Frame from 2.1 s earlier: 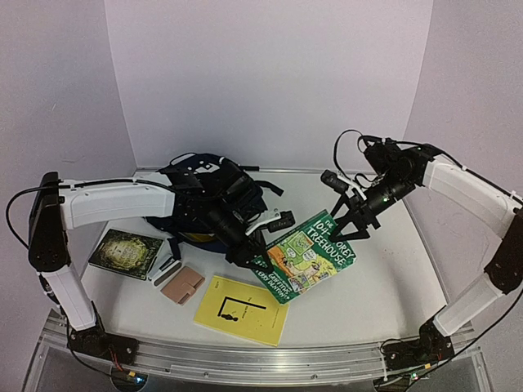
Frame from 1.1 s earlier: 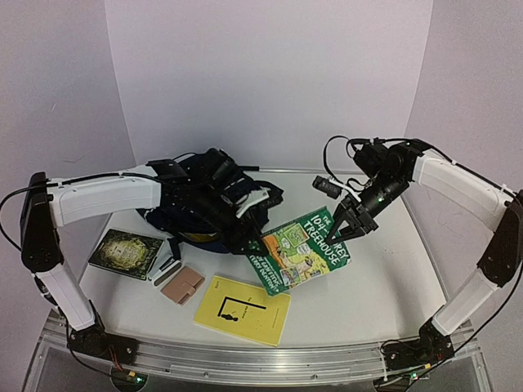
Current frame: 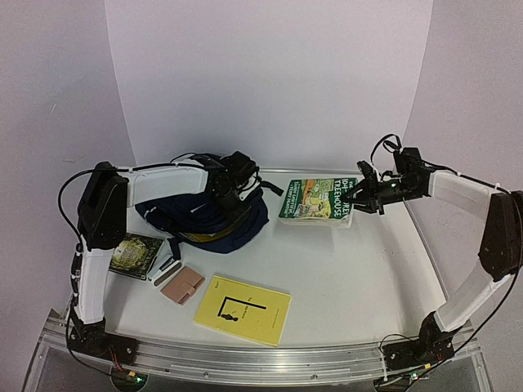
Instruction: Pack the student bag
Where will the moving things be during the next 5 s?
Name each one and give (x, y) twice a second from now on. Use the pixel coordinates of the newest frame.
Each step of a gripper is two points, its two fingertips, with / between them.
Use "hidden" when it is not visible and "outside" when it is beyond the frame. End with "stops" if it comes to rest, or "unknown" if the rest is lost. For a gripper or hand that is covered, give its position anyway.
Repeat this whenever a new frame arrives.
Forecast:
green Treehouse paperback book: (318, 201) (313, 194) (275, 198) (248, 199) (228, 198) (229, 199) hidden hidden hidden hidden hidden
navy blue backpack: (206, 203) (206, 202) (208, 199) (211, 200) (214, 202) (215, 204) (218, 206) (221, 208) (233, 211) (278, 217) (288, 218)
left gripper: (248, 214)/(239, 224) (240, 209)/(235, 215) (239, 190)/(234, 194) (240, 180)/(235, 185) (243, 180)/(238, 185) (241, 181)/(236, 186) (227, 193)/(222, 198) (209, 207)/(205, 212) (202, 215)/(198, 221) (241, 195)/(236, 202) (256, 180)/(251, 187)
right gripper: (341, 198)/(343, 203) (336, 190)/(338, 198) (296, 194)/(298, 203) (265, 194)/(268, 205) (241, 193)/(244, 205) (268, 173)/(276, 190) (273, 176)/(279, 190) (271, 184)/(275, 193) (281, 193)/(283, 198) (321, 213)/(323, 220) (310, 230)/(313, 239)

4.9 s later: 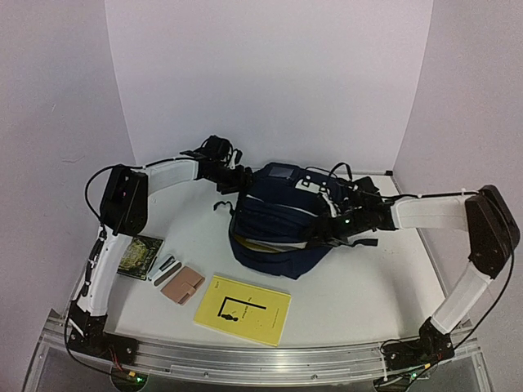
navy blue backpack: (288, 219) (288, 214) (288, 214) (282, 201) (280, 199) (285, 202) (292, 208) (294, 211) (292, 210) (290, 211) (288, 212)
left gripper: (257, 180)/(251, 187) (256, 180)/(249, 189) (256, 223)/(252, 231) (243, 194)/(237, 201) (231, 191)/(226, 200) (237, 215)/(232, 223) (248, 222)/(243, 229) (267, 235)/(262, 242) (282, 238)/(276, 243) (285, 245)/(269, 247) (286, 236)/(273, 237)
right gripper: (306, 234)/(308, 244) (342, 198)/(345, 205) (332, 227)/(333, 239) (274, 239)/(273, 249) (337, 180)/(341, 189) (338, 196)/(341, 204) (345, 215)/(348, 221) (348, 221)/(350, 227) stops

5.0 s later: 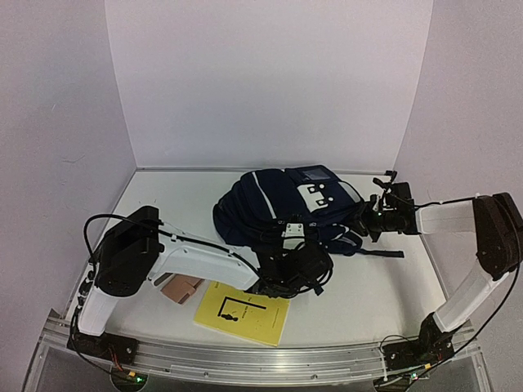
navy blue backpack: (288, 212) (288, 212) (288, 212) (288, 212) (290, 215) (293, 215) (301, 218) (303, 218) (307, 217) (303, 215) (301, 214)
left gripper: (286, 236)/(273, 237) (282, 232)/(275, 233) (280, 229)/(275, 230) (276, 231)/(271, 232) (258, 241)/(252, 244) (283, 250)/(278, 260) (317, 252)/(312, 261) (323, 254)/(318, 263) (314, 259)/(309, 269) (300, 255)/(294, 265) (327, 253)/(321, 262)
right gripper: (344, 220)/(346, 225) (344, 220)/(346, 225) (344, 220)/(346, 225) (345, 220)/(348, 225) (351, 219)/(353, 224) (349, 199)/(352, 205) (347, 216)/(360, 237) (338, 232)/(345, 246) (342, 239)/(345, 248) (352, 220)/(356, 229) (355, 209)/(361, 217)

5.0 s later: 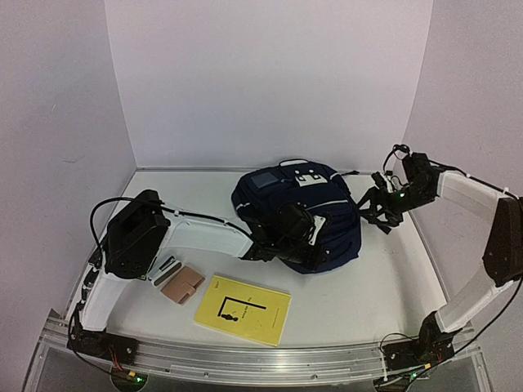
left gripper: (328, 253)/(322, 262) (314, 253)/(308, 262) (300, 253)/(294, 262) (283, 246)/(277, 255) (261, 227)/(256, 236) (245, 211)/(242, 218) (257, 222)/(253, 231) (252, 213)/(247, 221) (250, 206)/(245, 214) (253, 217)/(249, 224) (242, 208)/(238, 215)
right gripper: (355, 208)/(361, 216) (355, 216)/(360, 224) (355, 223)/(359, 232) (354, 227)/(358, 236) (351, 222)/(353, 231) (352, 204)/(364, 209) (331, 216)/(336, 225) (315, 228)/(319, 236) (333, 210)/(338, 218) (339, 223)/(343, 231) (341, 220)/(345, 229)

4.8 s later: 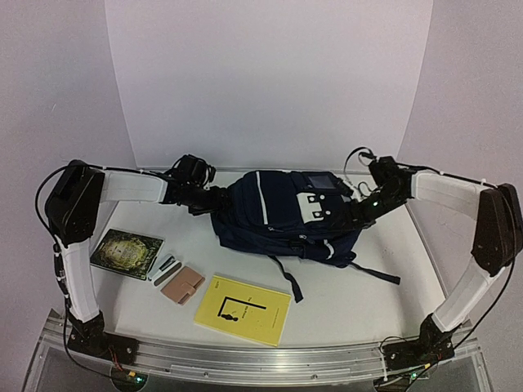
navy blue backpack: (290, 216) (292, 215) (291, 210) (289, 206) (288, 204) stops
left gripper: (234, 198)/(230, 205) (259, 228)/(254, 235) (280, 230)/(274, 241) (300, 231)/(294, 245) (301, 231)/(295, 243) (296, 226)/(291, 235) (287, 225)/(282, 232) (280, 223)/(275, 230) stops
right gripper: (337, 219)/(342, 229) (347, 222)/(352, 231) (342, 220)/(350, 231) (337, 218)/(348, 231) (333, 225)/(342, 236) (331, 232)/(335, 239) (331, 234)/(333, 239) (333, 234)/(336, 239) stops

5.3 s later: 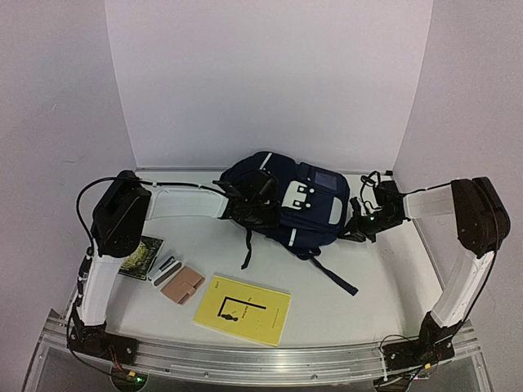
navy blue backpack: (286, 202) (286, 202) (286, 202) (281, 205) (281, 206) (283, 206) (289, 207) (297, 209) stops
left gripper: (279, 222)/(274, 227) (282, 225)/(277, 229) (280, 225)/(275, 230) (265, 220)/(260, 225) (262, 219)/(257, 224) (267, 221)/(262, 225) (276, 225)/(270, 230) (286, 230)/(280, 236) (299, 234)/(292, 242) (299, 238)/(291, 246) (293, 233)/(285, 241)
right gripper: (337, 234)/(338, 238) (337, 234)/(338, 238) (337, 234)/(338, 238) (349, 236)/(351, 239) (325, 234)/(334, 245) (326, 237)/(331, 245) (340, 225)/(347, 233) (356, 201)/(370, 211) (357, 213)/(370, 229) (342, 224)/(347, 232) (343, 205)/(348, 212)

